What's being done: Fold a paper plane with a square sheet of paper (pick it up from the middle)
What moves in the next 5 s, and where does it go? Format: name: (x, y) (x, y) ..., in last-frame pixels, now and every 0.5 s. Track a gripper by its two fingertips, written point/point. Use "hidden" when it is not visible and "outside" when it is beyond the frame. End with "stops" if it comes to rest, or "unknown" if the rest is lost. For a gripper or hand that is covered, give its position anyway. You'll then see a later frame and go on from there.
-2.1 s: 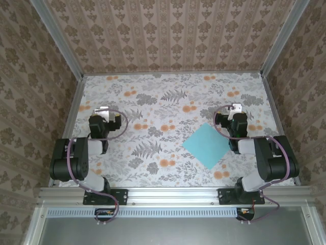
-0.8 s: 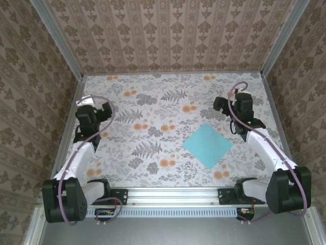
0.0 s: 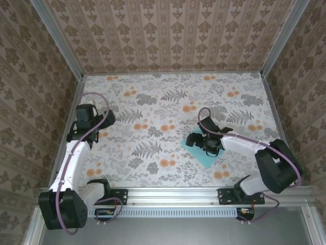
turquoise square paper sheet: (206, 144) (186, 129) (183, 126) (183, 126) (183, 126) (183, 126) (183, 125) (172, 127) (170, 132) (174, 132) (177, 132)
robot's left gripper: (91, 122)/(109, 115) (95, 123)/(112, 116) (106, 124)/(122, 116) (111, 126)/(126, 119) (113, 127)/(127, 119) (113, 126)/(127, 119) (113, 126)/(128, 118) (137, 126)/(149, 119) (150, 129)/(161, 121) (152, 130)/(162, 124) (155, 130)/(163, 125)
robot's right gripper: (189, 144)/(205, 149) (172, 126)/(185, 132) (171, 123)/(188, 120) (176, 127)/(190, 120) (178, 127)/(192, 120) (178, 127)/(192, 121) (182, 125)/(190, 121) (170, 126)/(173, 128) (170, 130)/(178, 133) (175, 130)/(184, 132) (179, 130)/(187, 132)

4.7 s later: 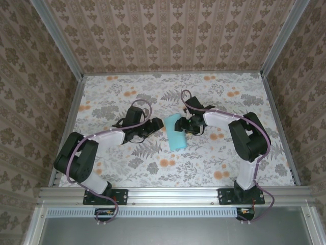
robot's left gripper: (154, 130)/(162, 125) (156, 130)/(163, 125) (159, 127)/(164, 123) (160, 124)/(165, 121) (159, 126)/(164, 123) (165, 127)/(168, 126) (168, 128)/(170, 127) (171, 126)/(172, 126) (165, 126)/(166, 126) (165, 126)/(166, 125) (171, 127)/(171, 127)

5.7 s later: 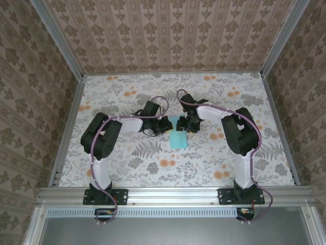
robot's right gripper: (180, 132)/(189, 134) (180, 132)/(189, 134) (179, 131)/(188, 132) (180, 127)/(184, 128) (176, 133)/(177, 134) (183, 134)/(184, 134) (181, 128)/(182, 128) (184, 126)/(185, 127) (179, 120)/(180, 121) (186, 117)/(186, 117) (184, 120)/(184, 120)

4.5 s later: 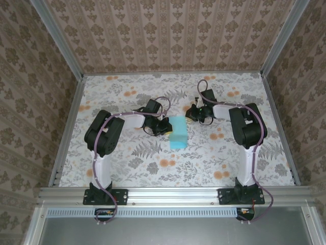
turquoise square paper sheet: (178, 132) (178, 132) (178, 132) (178, 132) (178, 132) (178, 132) (175, 132) (176, 133) (185, 137) (186, 139) (187, 140)
robot's left gripper: (171, 133)/(171, 133) (171, 133)/(171, 133) (171, 133)/(171, 133) (171, 133)/(171, 133) (171, 133)/(171, 133) (171, 133)/(171, 133) (168, 131)/(168, 131) (165, 130)/(166, 129) (177, 142)/(177, 142) (181, 147)/(181, 147) (181, 148)/(181, 148)
robot's right gripper: (186, 116)/(186, 116) (184, 120)/(184, 120) (183, 137)/(183, 137) (180, 136)/(180, 136) (181, 143)/(181, 143) (186, 149)/(186, 149) (178, 122)/(179, 122) (182, 122)/(182, 123) (196, 137)/(196, 137) (195, 144)/(195, 144) (188, 146)/(188, 146)

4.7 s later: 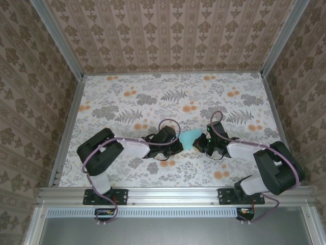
turquoise square paper sheet: (187, 140) (186, 140) (186, 140) (185, 139) (184, 138) (182, 137) stops
robot's left gripper: (182, 148)/(182, 148) (181, 148)/(181, 148) (180, 147)/(180, 147) (179, 147)/(179, 147) (177, 145)/(177, 145) (174, 143)/(174, 143) (174, 143)/(174, 143) (174, 143)/(174, 143) (174, 141)/(174, 141) (175, 143)/(175, 143) (165, 144)/(165, 144)
robot's right gripper: (193, 146)/(193, 146) (186, 148)/(186, 148) (187, 146)/(187, 146) (202, 140)/(202, 140) (201, 138)/(201, 138) (187, 142)/(187, 142) (198, 141)/(198, 141) (192, 136)/(192, 136) (191, 140)/(191, 140) stops

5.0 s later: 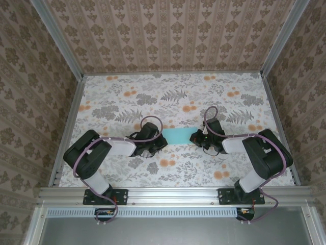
turquoise square paper sheet: (180, 136) (181, 136) (182, 137) (182, 138) (180, 140) (179, 142) (175, 141) (173, 140) stops
robot's left gripper: (165, 143)/(165, 143) (149, 141)/(150, 140) (125, 135)/(140, 127) (115, 137)/(131, 128) (121, 136)/(136, 127) (134, 139)/(147, 132) (152, 145)/(161, 140) (136, 143)/(145, 135) (131, 146)/(140, 137) stops
robot's right gripper: (191, 139)/(191, 139) (193, 138)/(194, 139) (169, 130)/(173, 131) (162, 139)/(166, 139) (182, 137)/(189, 138) (186, 134)/(193, 136) (179, 131)/(185, 131) (164, 143)/(177, 140) (159, 148)/(173, 142) stops

